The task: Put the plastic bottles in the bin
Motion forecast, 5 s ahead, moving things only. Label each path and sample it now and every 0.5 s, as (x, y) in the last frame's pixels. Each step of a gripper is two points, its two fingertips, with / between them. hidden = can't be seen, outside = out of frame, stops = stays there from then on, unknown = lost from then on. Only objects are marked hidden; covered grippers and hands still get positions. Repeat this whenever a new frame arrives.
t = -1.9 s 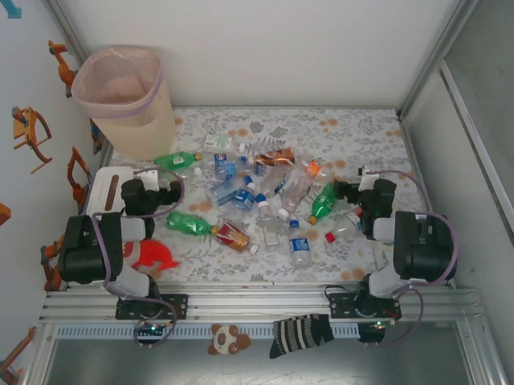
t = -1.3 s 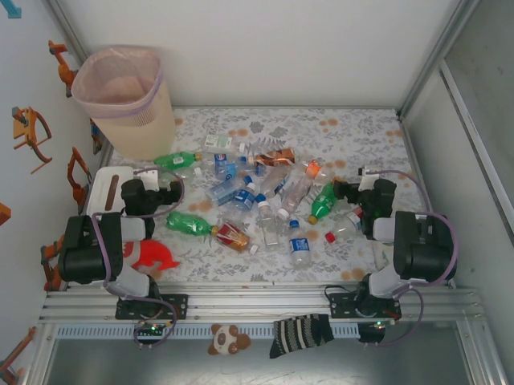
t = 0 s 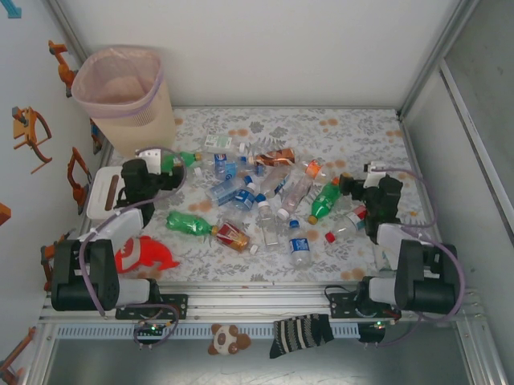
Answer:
clear bottle with white cap: (178, 178) (178, 178) (178, 178) (178, 178) (178, 178) (178, 177) (164, 147) (144, 103) (128, 69) (121, 72) hidden
robot's left gripper: (146, 163)/(174, 165) (146, 156)/(171, 160) (162, 177)/(181, 187) (160, 171)/(178, 185) (163, 180)/(177, 192) (164, 183)/(176, 192) (167, 166)/(179, 174) (156, 111)/(171, 119) (126, 63)/(143, 66) (117, 70)/(132, 70) (119, 92)/(135, 91)
robot's right gripper: (347, 174)/(373, 174) (357, 166)/(380, 171) (354, 169)/(375, 173) (353, 167)/(375, 172) (353, 168)/(374, 173) (353, 167)/(374, 172) (353, 166)/(374, 170) (354, 162)/(375, 166) (355, 158)/(376, 162) (354, 160)/(375, 164) (353, 161)/(374, 166)

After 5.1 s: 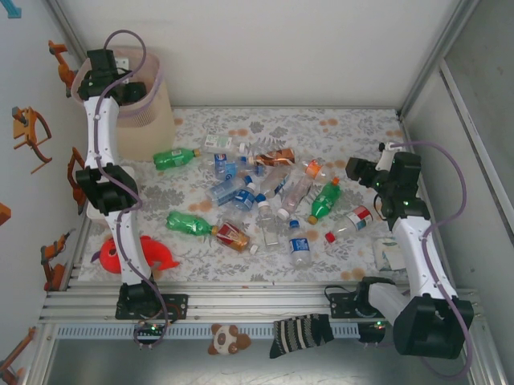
beige bin with pink liner: (126, 103) (128, 107) (135, 111) (144, 116) stops
green bottle with label: (175, 158) (177, 163) (179, 167) (185, 174) stops
robot's left gripper: (119, 93)/(138, 93) (132, 102)/(154, 101) (151, 105)/(168, 103) (163, 105)/(179, 103) (150, 88)/(169, 86) (148, 84)/(168, 84) (177, 133)/(197, 139) (172, 187)/(194, 185) (163, 216)/(177, 200) (172, 233)/(183, 211) (177, 235)/(185, 214)
robot's right gripper: (353, 161)/(373, 166) (352, 161)/(373, 166) (351, 161)/(372, 166) (350, 161)/(370, 166) (350, 161)/(370, 166) (350, 161)/(370, 165) (348, 163)/(368, 167) (346, 172)/(366, 176) stops

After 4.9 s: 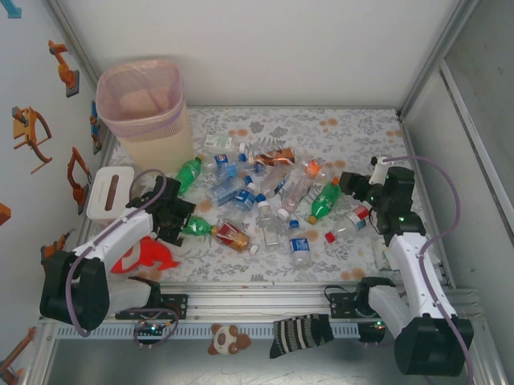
green bottle with yellow cap: (190, 224) (190, 224) (185, 217) (178, 198) (169, 155) (152, 105) (142, 89) (138, 96) (133, 103) hidden hidden
robot's left gripper: (177, 235)/(185, 212) (178, 233)/(184, 214) (174, 227)/(179, 212) (161, 202)/(169, 189) (157, 154)/(171, 148) (140, 98)/(159, 99) (122, 64)/(141, 67) (116, 76)/(133, 79) (121, 103)/(137, 104) (132, 125)/(147, 126) (137, 135)/(155, 135)
robot's right gripper: (345, 174)/(365, 178) (346, 176)/(366, 180) (346, 177)/(366, 180) (347, 174)/(367, 177) (348, 169)/(369, 172) (351, 166)/(373, 168) (354, 165)/(376, 167) stops

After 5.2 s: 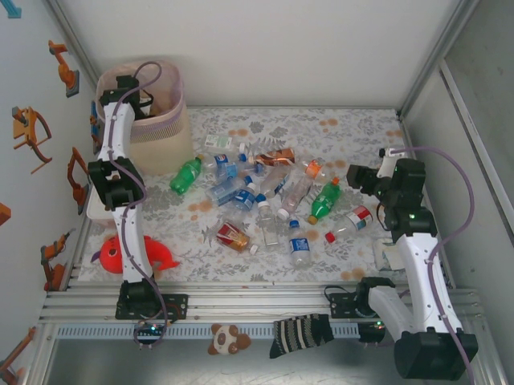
clear bottle with red label and cap: (350, 224) (350, 224) (350, 224) (350, 224) (350, 224) (350, 224) (351, 223) (353, 213) (347, 194) (324, 173) (305, 172)
robot's left gripper: (138, 135)/(158, 134) (136, 119)/(157, 118) (142, 103)/(156, 101) (164, 117)/(170, 117) (158, 113)/(167, 113) (151, 99)/(163, 99) (161, 101)/(174, 102) (185, 100)/(197, 102) (227, 110)/(237, 118) (270, 146)/(276, 162) (289, 163)/(294, 189)
robot's right gripper: (354, 167)/(376, 171) (360, 181)/(381, 191) (359, 194)/(377, 209) (360, 195)/(377, 210) (359, 204)/(375, 220) (354, 207)/(370, 225) (357, 210)/(369, 226) (365, 195)/(377, 208) (357, 159)/(370, 165) (326, 151)/(336, 144) (299, 166)/(305, 151)

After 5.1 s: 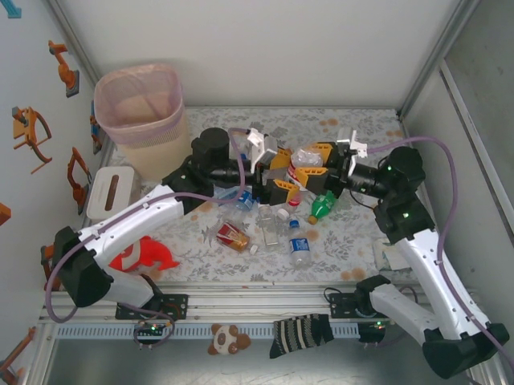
clear bottle with red label and cap: (301, 173) (296, 176) (290, 168) (253, 136) (189, 89) (139, 71) (145, 90) hidden hidden hidden hidden
robot's left gripper: (293, 166)/(296, 191) (302, 178)/(302, 194) (297, 176)/(299, 191) (258, 132)/(267, 143) (175, 83)/(190, 89) (131, 71)/(146, 71) (140, 103)/(152, 102) (150, 129)/(161, 127) (150, 142)/(166, 139) (145, 134)/(164, 131) (133, 108)/(155, 105)
robot's right gripper: (297, 168)/(302, 153) (291, 171)/(296, 156) (296, 169)/(310, 144) (305, 160)/(326, 139) (305, 158)/(326, 138) (305, 162)/(327, 144) (307, 166)/(329, 147) (309, 169)/(331, 150) (310, 169)/(333, 151) stops

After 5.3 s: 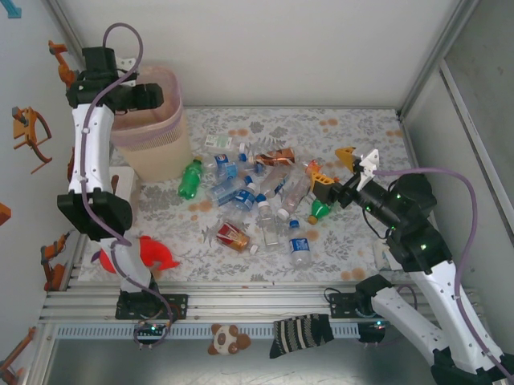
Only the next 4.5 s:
green bottle with label: (191, 179) (191, 179) (191, 179) (191, 179) (191, 179) (191, 179) (192, 178) (192, 174) (192, 147) (192, 119)
robot's left gripper: (134, 99)/(157, 97) (157, 101)/(181, 104) (175, 149)/(196, 153) (173, 175)/(194, 178) (174, 177)/(194, 181) (178, 175)/(196, 178) (180, 174)/(196, 177) (180, 174)/(195, 176) (180, 160)/(197, 163) (184, 125)/(201, 129)

